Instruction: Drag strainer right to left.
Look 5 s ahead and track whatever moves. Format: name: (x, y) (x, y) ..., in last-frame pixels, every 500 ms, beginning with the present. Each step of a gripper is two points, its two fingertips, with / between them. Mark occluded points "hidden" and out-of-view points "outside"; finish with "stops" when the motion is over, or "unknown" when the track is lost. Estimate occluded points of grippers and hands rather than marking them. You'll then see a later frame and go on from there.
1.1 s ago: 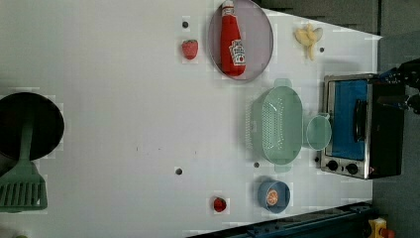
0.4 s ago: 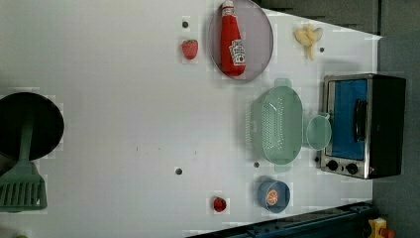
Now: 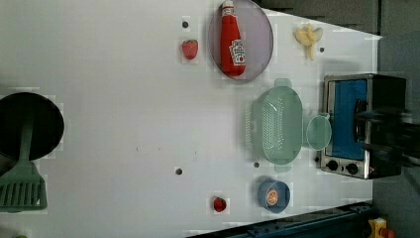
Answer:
green strainer: (276, 126) (276, 126) (276, 126) (274, 127) (267, 129) (257, 128) (241, 129) (222, 129) (206, 127) (190, 126) (182, 129)
black robot gripper: (354, 116)/(360, 147) (315, 113)/(320, 141) (275, 109)/(279, 135) (262, 113)/(265, 139) (254, 114)/(256, 140) (243, 114)/(245, 141) (225, 115)/(226, 143) (204, 115)/(205, 145) (183, 111)/(184, 143) (162, 108)/(162, 141) (159, 116)/(161, 149)

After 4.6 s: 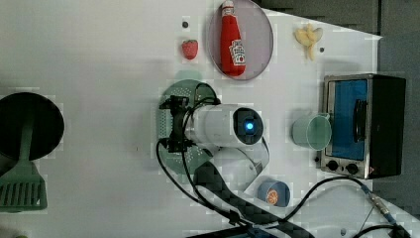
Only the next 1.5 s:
green strainer: (188, 126) (182, 130) (177, 132) (177, 132)
black robot gripper: (159, 107)/(159, 141) (159, 117)/(161, 150) (179, 119)/(185, 152) (267, 95)/(280, 132)

